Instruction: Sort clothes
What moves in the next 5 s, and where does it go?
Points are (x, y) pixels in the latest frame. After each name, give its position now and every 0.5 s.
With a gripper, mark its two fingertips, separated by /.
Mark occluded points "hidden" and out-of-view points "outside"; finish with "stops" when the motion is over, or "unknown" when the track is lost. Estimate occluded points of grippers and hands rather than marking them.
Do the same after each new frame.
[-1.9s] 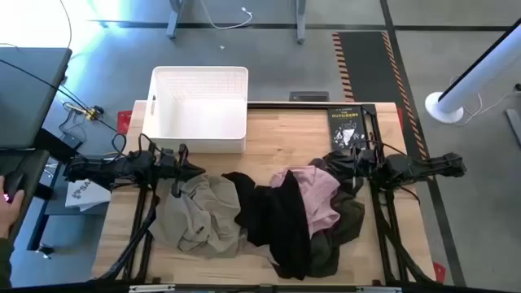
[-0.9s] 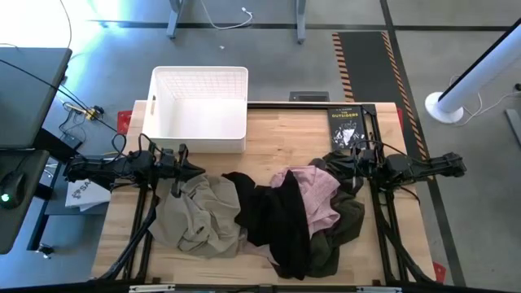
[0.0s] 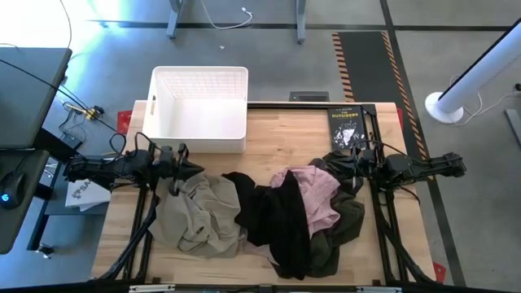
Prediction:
small black garment: (243, 198) (243, 198) (243, 198) (243, 198) (243, 201) (240, 177) (216, 133) (217, 152) (226, 187) (231, 207) (231, 205)
navy blue garment: hidden hidden hidden hidden hidden (250, 163) (227, 146) (230, 161) (240, 186) (247, 200) (247, 200)
robot's left gripper: (204, 168)/(203, 169) (206, 156)/(206, 156) (240, 172)/(240, 172) (247, 179)/(249, 187) (241, 195)/(242, 197) (240, 157)/(240, 158) (205, 98)/(205, 98) (243, 172)/(243, 173) (248, 191)/(247, 194) (228, 174)/(229, 184) (223, 203)/(224, 211)

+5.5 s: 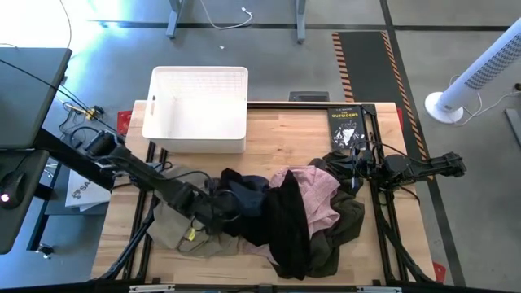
small black garment: (231, 203) (233, 175) (202, 103) (212, 106) (206, 117) (201, 121) stops
navy blue garment: (247, 199) (247, 198) (247, 210) stops
robot's left gripper: (228, 205)/(228, 205) (217, 139)/(217, 139) (180, 59)/(180, 59) (197, 76)/(197, 76) (194, 99)/(194, 99) (188, 106)/(193, 110) (187, 94)/(194, 99) (208, 123)/(211, 129) (223, 146)/(226, 153) (238, 168)/(240, 176) (245, 173)/(247, 181)

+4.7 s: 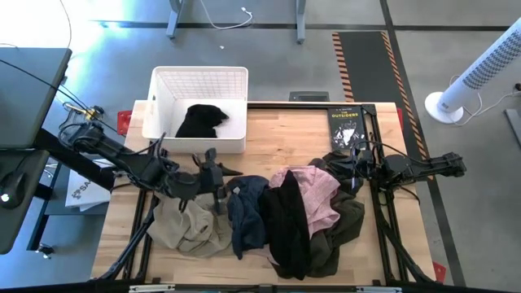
navy blue garment: (247, 214) (247, 214) (247, 214) (247, 214) (247, 214) (247, 214) (247, 214) (247, 214) (249, 214) (256, 207) (250, 191)
large black garment: (286, 225) (286, 225) (286, 225) (286, 225) (286, 225) (286, 225) (286, 225) (286, 225) (287, 225) (295, 221) (262, 177)
robot's left gripper: (243, 174)/(245, 182) (247, 174)/(248, 182) (252, 179)/(253, 187) (252, 179)/(253, 187) (252, 178)/(253, 186) (256, 184)/(257, 191) (270, 204)/(268, 212) (276, 198)/(272, 209) (276, 203)/(271, 215) (294, 196)/(294, 197) (252, 150)/(252, 151)

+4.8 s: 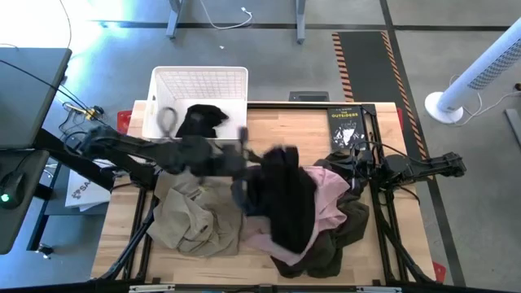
large black garment: (285, 197) (228, 147) (202, 88) (198, 66) (199, 71) (208, 102) (213, 116) stops
robot's left gripper: (277, 164)/(277, 165) (214, 96)/(215, 98) outside outside outside (196, 65)/(196, 65) (194, 98)/(194, 99) (191, 110)/(192, 111) (179, 80)/(186, 87) (188, 90)/(195, 96) (234, 124)/(235, 130)

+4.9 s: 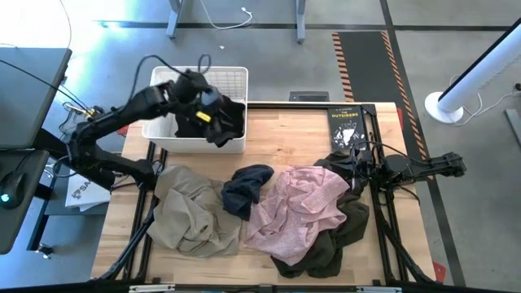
navy blue garment: (246, 190) (246, 190) (246, 190) (246, 190) (246, 190) (246, 190) (246, 190) (246, 191) (247, 180) (231, 117) (189, 90)
robot's left gripper: (232, 120)/(233, 126) (220, 122)/(223, 126) (217, 123)/(220, 127) (216, 107)/(220, 110) (223, 119)/(224, 123) (242, 181)/(242, 183) (247, 185)/(247, 191) (241, 187)/(243, 198) (252, 191)/(252, 192) (218, 112)/(219, 114) (183, 87)/(185, 88)

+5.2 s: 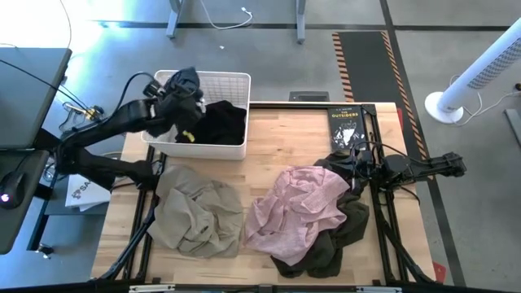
navy blue garment: (181, 96) (182, 117) stops
robot's left gripper: (180, 91)/(181, 93) (173, 92)/(183, 98) (192, 103)/(200, 108) (198, 113)/(202, 115) (221, 120)/(222, 121) (245, 168)/(245, 168) (247, 168)/(247, 169) (219, 177)/(222, 186) (191, 198)/(195, 208) (197, 204)/(201, 218) (241, 193)/(243, 211)

